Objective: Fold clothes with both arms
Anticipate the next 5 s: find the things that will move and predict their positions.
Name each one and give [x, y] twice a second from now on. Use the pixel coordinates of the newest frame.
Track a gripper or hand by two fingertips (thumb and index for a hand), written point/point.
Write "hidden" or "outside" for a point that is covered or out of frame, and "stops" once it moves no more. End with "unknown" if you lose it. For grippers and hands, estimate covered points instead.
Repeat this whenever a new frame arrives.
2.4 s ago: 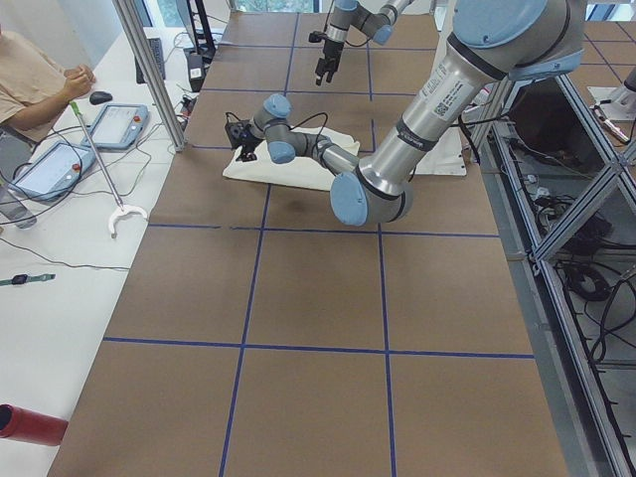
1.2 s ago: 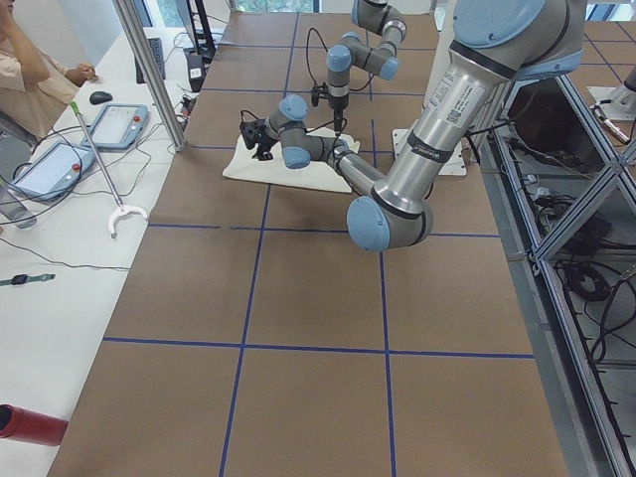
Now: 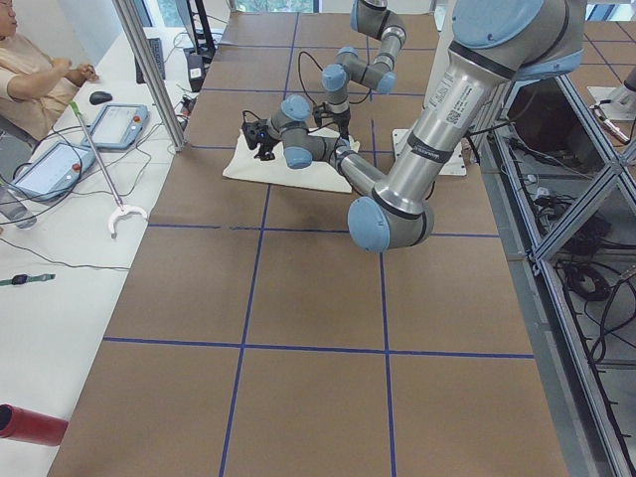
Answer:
human hand on the left: [67, 60]/[72, 63] [83, 64]/[90, 65] [86, 67]/[95, 68] [87, 66]/[96, 68] [87, 64]/[97, 67] [46, 39]/[50, 37] [5, 14]/[3, 7] [5, 16]/[3, 7] stops
robot's right gripper: [347, 148]/[343, 133] [350, 150]/[347, 134] [350, 139]/[346, 124] [355, 123]/[350, 109] [348, 128]/[350, 115] [343, 136]/[354, 129] [344, 139]/[356, 133] [344, 140]/[355, 134] stops

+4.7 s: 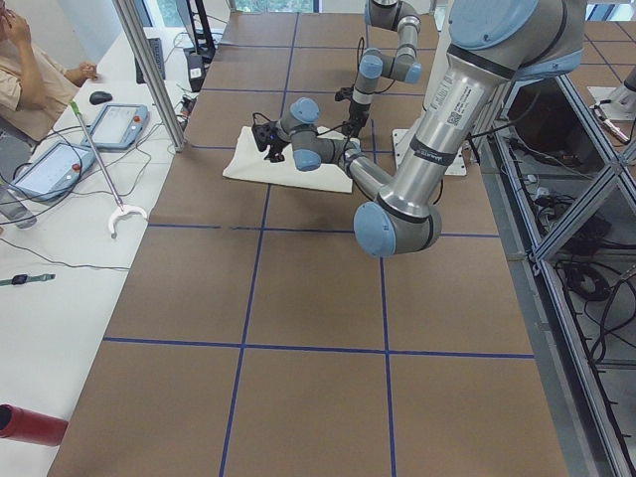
cream cloth garment: [293, 158] [293, 158] [293, 158] [293, 158] [298, 154] [303, 150] stops
human hand on the left: [5, 20]/[7, 10] [5, 20]/[8, 10] [22, 27]/[25, 19] [41, 34]/[45, 30] [40, 36]/[42, 31] [39, 36]/[39, 31] [35, 32]/[34, 26] [27, 23]/[27, 16] [19, 16]/[18, 9] [11, 15]/[9, 7] [6, 18]/[5, 9]
robot's left gripper: [266, 159]/[262, 148] [266, 159]/[262, 148] [266, 160]/[263, 149] [267, 159]/[264, 149] [300, 149]/[295, 138] [343, 152]/[336, 140] [360, 164]/[352, 152] [368, 168]/[360, 157] [378, 173]/[369, 162] [375, 172]/[367, 162] [371, 171]/[363, 161]
robot's right gripper: [345, 143]/[354, 138] [346, 143]/[354, 138] [348, 143]/[353, 140] [351, 141]/[351, 141] [355, 128]/[355, 128] [356, 121]/[356, 121] [354, 120]/[354, 119] stops

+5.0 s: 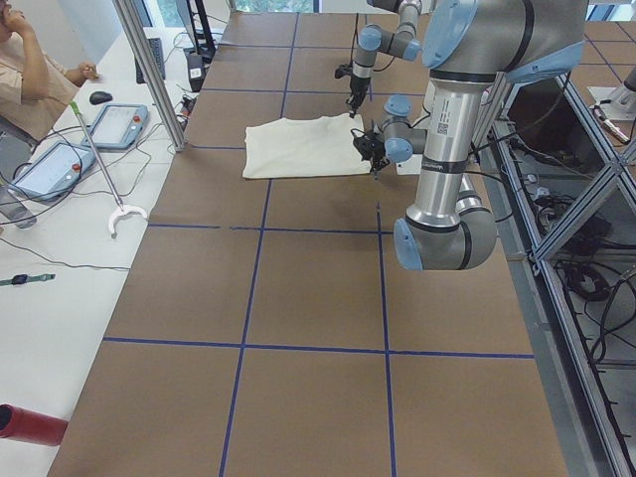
cream cloth garment: [306, 148] [306, 148] [306, 148] [306, 148] [306, 147] [305, 146] [300, 146] [294, 147] [286, 149] [279, 151] [276, 151]
human hand on the left: [6, 18]/[5, 9] [4, 15]/[3, 6] [3, 12]/[2, 4] outside outside outside outside [3, 22]/[1, 14] [3, 23]/[2, 14] [3, 24]/[3, 14] [25, 37]/[28, 29]
robot's left gripper: [371, 171]/[363, 161] [371, 174]/[363, 164] [372, 174]/[364, 164] [371, 174]/[365, 166] [370, 172]/[365, 166] [367, 164]/[367, 163] [367, 138]/[367, 137] [332, 128]/[332, 127] [304, 138]/[303, 138] [277, 149]/[277, 149] [267, 158]/[266, 157]
robot's right gripper: [352, 119]/[352, 119] [351, 119]/[352, 119] [352, 120]/[352, 120] [353, 120]/[353, 120] [353, 120]/[353, 120] [353, 121]/[354, 121] [354, 114]/[355, 114] [329, 102]/[329, 102] [294, 108]/[294, 107] [270, 118]/[271, 118] [260, 121]/[261, 121]

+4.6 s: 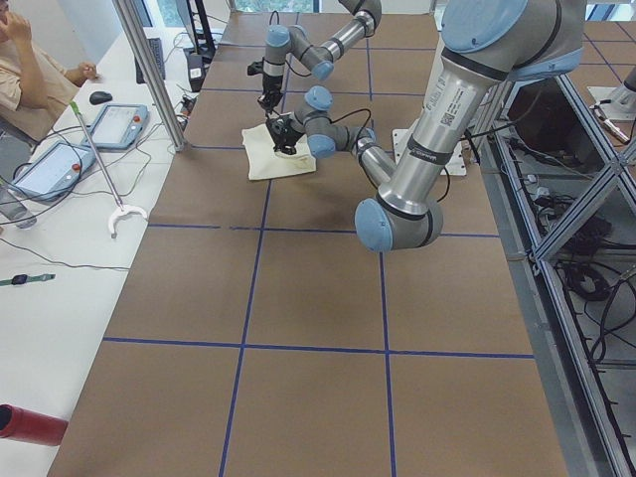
human hand on the left: [3, 24]/[3, 14] [30, 39]/[33, 32] [56, 54]/[62, 51] [83, 70]/[92, 70] stops
robot's left gripper: [275, 152]/[274, 151] [266, 158]/[266, 158] [263, 164]/[262, 163] [256, 172]/[254, 165] [250, 164]/[247, 153] [250, 160]/[248, 154] [251, 164]/[249, 157] [252, 165]/[251, 158] [263, 157]/[261, 151] [274, 146]/[274, 146] [265, 154]/[265, 154]
robot's right gripper: [268, 119]/[268, 119] [260, 122]/[260, 122] [258, 125]/[258, 125] [250, 124]/[256, 120] [253, 123]/[264, 116] [278, 142]/[282, 139] [268, 147]/[268, 147] [242, 134]/[242, 134] [229, 116]/[229, 116] [229, 100]/[229, 100] [237, 95]/[237, 95]

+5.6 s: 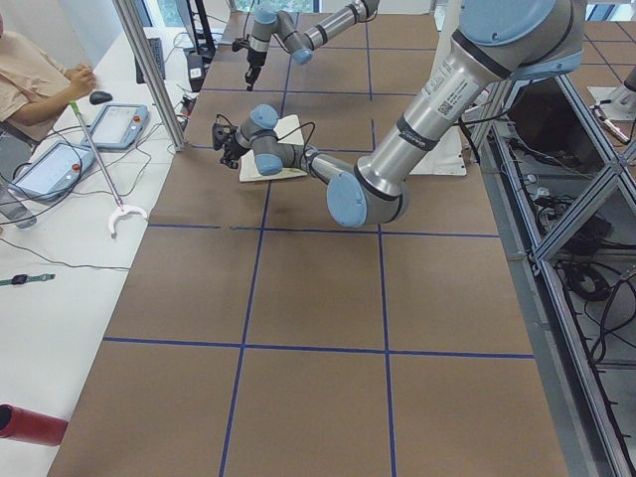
robot's left gripper: [222, 164]/[222, 164] [222, 200]/[222, 200] [225, 247]/[225, 247] [224, 274]/[224, 274] [239, 306]/[249, 283] [251, 302]/[259, 269] [258, 313]/[263, 279] [276, 337]/[283, 303] stops
robot's right gripper: [251, 92]/[251, 92] [273, 79]/[273, 79] [287, 43]/[287, 43] [295, 21]/[295, 21] [298, 11]/[298, 8] [305, 17]/[303, 9] [306, 22]/[305, 13] stops

